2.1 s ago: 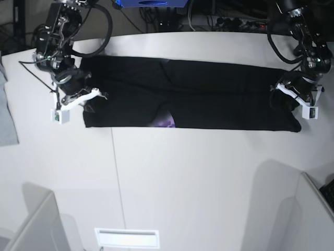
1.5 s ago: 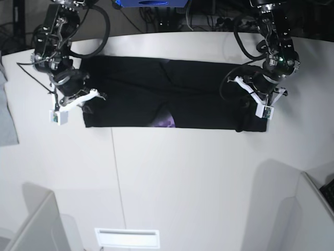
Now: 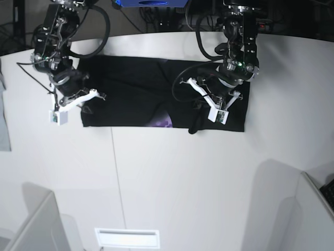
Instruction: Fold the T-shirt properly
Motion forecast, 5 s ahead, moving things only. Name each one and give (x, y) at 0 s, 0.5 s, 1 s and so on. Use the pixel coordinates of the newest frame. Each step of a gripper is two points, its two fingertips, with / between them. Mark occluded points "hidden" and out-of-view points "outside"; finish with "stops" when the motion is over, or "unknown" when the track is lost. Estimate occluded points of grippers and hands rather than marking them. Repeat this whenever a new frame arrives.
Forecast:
black T-shirt with sun print: (164, 94) (164, 94) (164, 94) (164, 94) (164, 94) (164, 94) (164, 94) (163, 93) (154, 93) (159, 92) (164, 92)
robot's left gripper: (193, 107)/(191, 107) (193, 107)/(191, 106) (196, 107)/(186, 105) (177, 102)/(161, 95) (258, 103)/(257, 103) (286, 89)/(286, 89) (286, 91)/(286, 91) (267, 93)/(267, 93) (245, 107)/(244, 107) (222, 107)/(221, 107) (205, 104)/(205, 104)
robot's right gripper: (90, 115)/(90, 115) (90, 115)/(90, 115) (90, 115)/(90, 115) (90, 115)/(90, 115) (99, 120)/(80, 112) (96, 105)/(78, 96) (106, 99)/(92, 94) (100, 99)/(99, 99) (90, 103)/(88, 103) (103, 109)/(101, 109) (138, 107)/(137, 107)

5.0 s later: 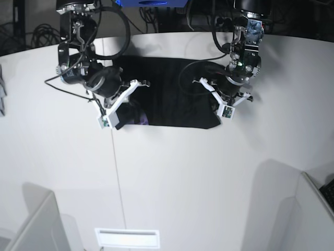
black T-shirt with sun print: (164, 92) (172, 92) (180, 93) (182, 93) (184, 93) stops
robot's left gripper: (205, 104)/(205, 104) (205, 104)/(205, 103) (207, 103)/(207, 103) (210, 101)/(210, 101) (216, 98)/(215, 98) (226, 99)/(226, 98) (270, 86)/(270, 86) (297, 78)/(297, 78) stops
robot's right gripper: (138, 107)/(137, 107) (170, 111)/(169, 111) (189, 111)/(187, 111) (197, 111)/(195, 111) (207, 112)/(205, 113) (207, 111)/(205, 111) (209, 107)/(207, 107) (213, 105)/(205, 105) (241, 94)/(220, 100) (272, 84)/(253, 102) (178, 111)/(178, 111)

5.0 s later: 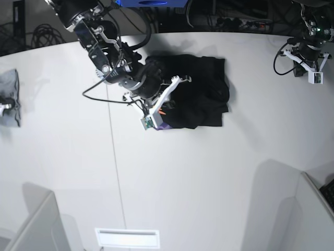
robot's left gripper: (296, 77)/(296, 77) (296, 76)/(296, 76) (296, 76)/(296, 76) (296, 76)/(296, 76) (304, 75)/(303, 75) (303, 75)/(303, 75) (278, 76)/(278, 76) (269, 90)/(256, 88) (237, 95)/(216, 91) (226, 97)/(206, 94) (206, 91)/(203, 90)
robot's right gripper: (178, 111)/(178, 111) (172, 96)/(171, 96) (200, 98)/(200, 98) (250, 83)/(250, 83) (216, 106)/(216, 106) (235, 119)/(235, 119) (202, 131)/(201, 131) (122, 116)/(122, 116) (121, 103)/(121, 103) (119, 95)/(119, 95) (96, 84)/(96, 84)

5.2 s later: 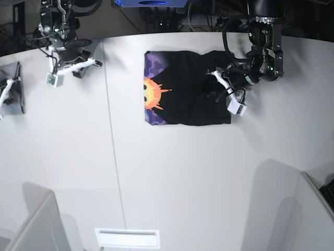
black T-shirt with sun print: (187, 88) (188, 86) (183, 85) (172, 87) (163, 85) (157, 87) (157, 85) (162, 85) (162, 90) stops
robot's left gripper: (208, 92)/(205, 91) (206, 98)/(203, 96) (197, 104)/(195, 100) (179, 106)/(179, 102) (164, 103)/(164, 99) (155, 108)/(156, 103) (155, 105)/(157, 100) (161, 110)/(162, 106) (153, 126)/(158, 102) (159, 174)/(153, 147) (202, 113)/(202, 113)
robot's right gripper: (80, 80)/(80, 80) (54, 72)/(54, 72) (30, 54)/(30, 54) (32, 40)/(32, 40) (34, 39)/(34, 39) (34, 39)/(34, 39) (34, 42)/(34, 42) (34, 44)/(34, 44) (34, 45)/(34, 45) (36, 48)/(36, 48) (48, 49)/(48, 49)

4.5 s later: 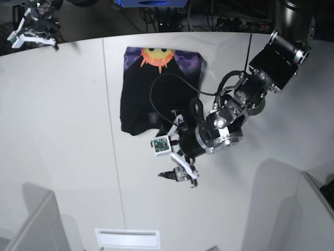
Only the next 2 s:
robot's left gripper: (159, 174)/(153, 147) (202, 113)/(202, 113) (223, 31)/(223, 31) outside outside
robot's right gripper: (36, 48)/(36, 48) (48, 49)/(48, 49) (43, 17)/(43, 17) outside outside

